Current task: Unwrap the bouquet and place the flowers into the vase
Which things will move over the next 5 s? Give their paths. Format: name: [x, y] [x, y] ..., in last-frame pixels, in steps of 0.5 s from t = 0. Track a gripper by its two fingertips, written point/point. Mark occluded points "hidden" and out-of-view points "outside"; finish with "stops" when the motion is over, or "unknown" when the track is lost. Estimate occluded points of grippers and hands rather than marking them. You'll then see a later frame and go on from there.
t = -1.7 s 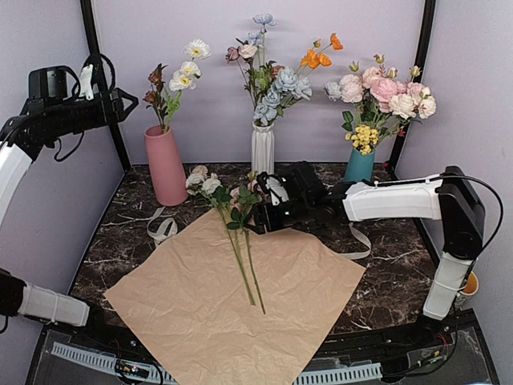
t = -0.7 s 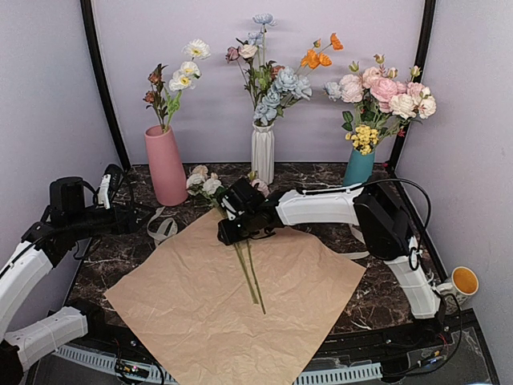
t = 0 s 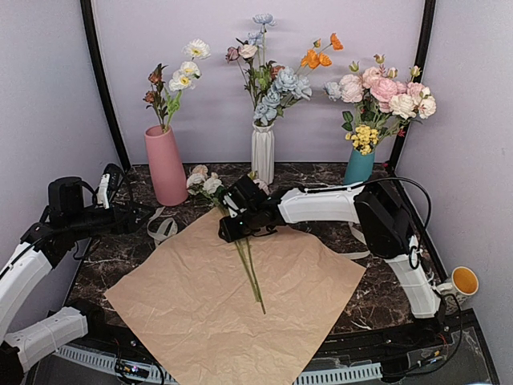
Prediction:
white rose stem: [224, 219] [224, 219] [224, 219] [224, 219] [224, 220] [223, 219] [218, 210] [208, 188] [191, 181] [199, 187] [224, 237]
robot's left gripper: [138, 211]/[154, 210] [138, 210]/[154, 209] [138, 209]/[154, 209] [138, 209]/[154, 209] [138, 210]/[154, 209] [139, 211]/[155, 210] [141, 206]/[155, 202] [161, 194]/[168, 189] [194, 192]/[197, 189] [198, 186]/[198, 186] [154, 125]/[154, 125]
robot's right gripper: [221, 235]/[233, 231] [224, 232]/[234, 229] [226, 234]/[234, 231] [228, 237]/[234, 236] [230, 241]/[235, 239] [228, 239]/[229, 239] [225, 222]/[225, 222] [225, 217]/[225, 217] [211, 218]/[211, 218] [207, 222]/[214, 218] [248, 221]/[263, 206]

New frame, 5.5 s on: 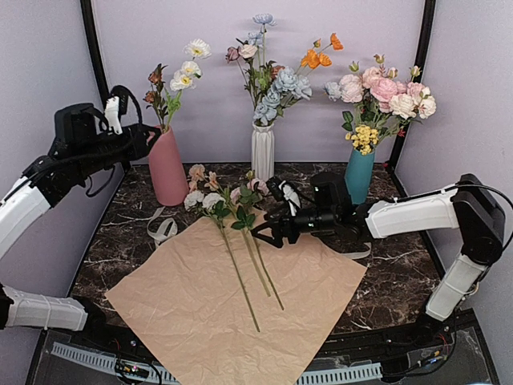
white rose stem: [224, 237] [224, 237] [224, 237] [223, 238] [212, 224] [180, 164] [145, 83] [127, 43] [131, 38] [143, 76] [150, 102]
robot's left gripper: [149, 134]/[160, 132] [196, 209]/[212, 200] [215, 233]/[230, 225] [225, 240]/[228, 239] [216, 218]/[218, 217] [178, 149]/[180, 148] [144, 80]/[147, 79] [123, 38]/[126, 37] [127, 30]/[130, 29] [147, 74]/[150, 74] [149, 108]/[165, 105]
robot's right gripper: [252, 233]/[265, 219] [252, 242]/[268, 229] [264, 234]/[283, 223] [266, 232]/[285, 222] [266, 232]/[285, 222] [266, 231]/[285, 222] [266, 232]/[285, 223] [266, 233]/[285, 224] stops

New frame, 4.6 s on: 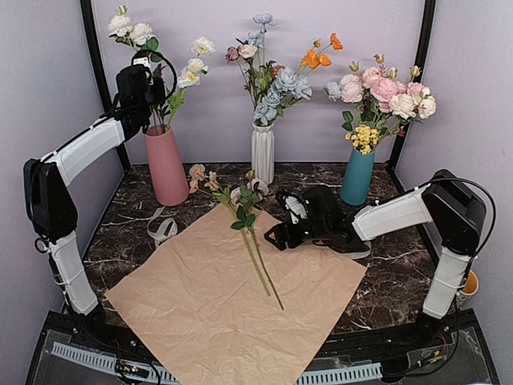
white rose stem: [145, 82] [151, 106] stops
peach poppy stem: [229, 218] [229, 218] [229, 218] [229, 218] [229, 218] [229, 218] [229, 218] [226, 217] [228, 220] [229, 237] [230, 236]
robot's left gripper: [149, 82]/[151, 81] [149, 110]/[167, 106] [135, 100]/[163, 89] [119, 132]/[147, 120] [126, 206]/[151, 199] [128, 218]/[153, 211] stops
robot's right gripper: [266, 236]/[284, 227] [266, 237]/[284, 228] [265, 238]/[283, 229] [259, 243]/[272, 234] [240, 228]/[253, 220] [234, 236]/[245, 231] [238, 241]/[245, 237] [236, 236]/[237, 235] [238, 240]/[240, 240] [231, 260]/[244, 254] [238, 255]/[241, 253]

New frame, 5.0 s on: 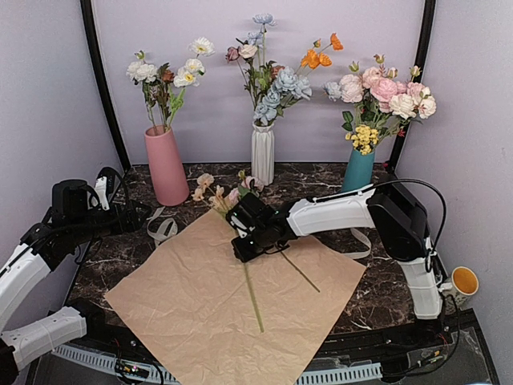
peach poppy stem: [230, 236] [216, 210] [202, 185] [167, 177] [167, 182] [167, 176] [162, 169] [140, 131] [111, 64] [109, 30] [121, 34]
robot's left gripper: [127, 214]/[150, 209] [128, 208]/[150, 203] [152, 193]/[161, 188] [171, 184]/[172, 184] [177, 183]/[178, 182] [172, 184]/[173, 183] [183, 184]/[183, 184] [171, 154]/[171, 154] [133, 81]/[135, 80] [123, 42]/[125, 42] [125, 32]/[127, 32]
robot's right gripper: [237, 255]/[242, 253] [241, 240]/[242, 240] [220, 207]/[221, 207] [193, 215]/[193, 215] [191, 221]/[191, 221] [193, 214]/[193, 213] [191, 216]/[191, 216] [233, 221]/[249, 210] [264, 231]/[283, 218] [265, 233]/[284, 220] [265, 236]/[284, 224]

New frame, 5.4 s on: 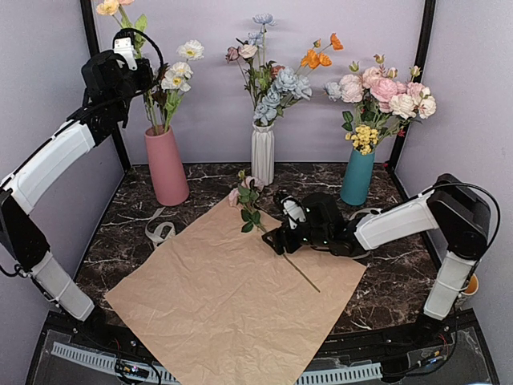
peach poppy stem: [135, 53] [136, 70] [140, 83] [145, 97] stops
pink rose stem: [261, 221] [261, 221] [261, 221] [261, 221] [261, 221] [261, 221] [261, 219] [247, 206] [229, 193] [218, 194] [201, 189]
robot's left gripper: [142, 61]/[143, 61] [146, 87]/[147, 87] [154, 119]/[160, 117] [138, 110]/[155, 105] [107, 141]/[126, 136] [123, 203]/[140, 202] [127, 204]/[144, 203] [138, 196]/[150, 195] [185, 207]/[188, 206] [206, 202]/[205, 204] [213, 199]/[212, 200]
robot's right gripper: [263, 237]/[282, 225] [262, 239]/[281, 228] [262, 241]/[281, 229] [261, 241]/[280, 229] [258, 238]/[274, 228] [262, 239]/[274, 232] [269, 233]/[269, 233] [257, 207]/[258, 207] [236, 217]/[236, 217] [226, 216]/[226, 216] [216, 224]/[217, 224]

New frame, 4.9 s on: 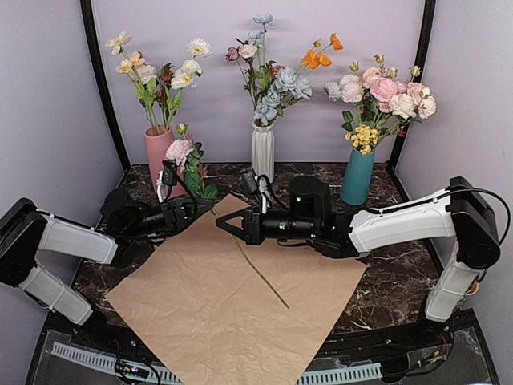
pink rose stem: [208, 199] [183, 161] [144, 113] [118, 60] [117, 42] [122, 52] [129, 62] [149, 89] [156, 107] [157, 112] [158, 112]
robot's left gripper: [214, 201]/[212, 203] [205, 181]/[205, 181] [165, 144]/[167, 144] [117, 62]/[119, 62] [127, 45]/[129, 45] [125, 58]/[127, 57] [136, 66]/[138, 66] [160, 98]/[162, 98] [157, 117]/[168, 116] [143, 117]/[170, 112] [109, 95]/[139, 88]
robot's right gripper: [217, 223]/[218, 223] [221, 236]/[238, 219] [252, 250]/[271, 228] [253, 249]/[272, 227] [250, 248]/[269, 226] [249, 250]/[268, 229] stops

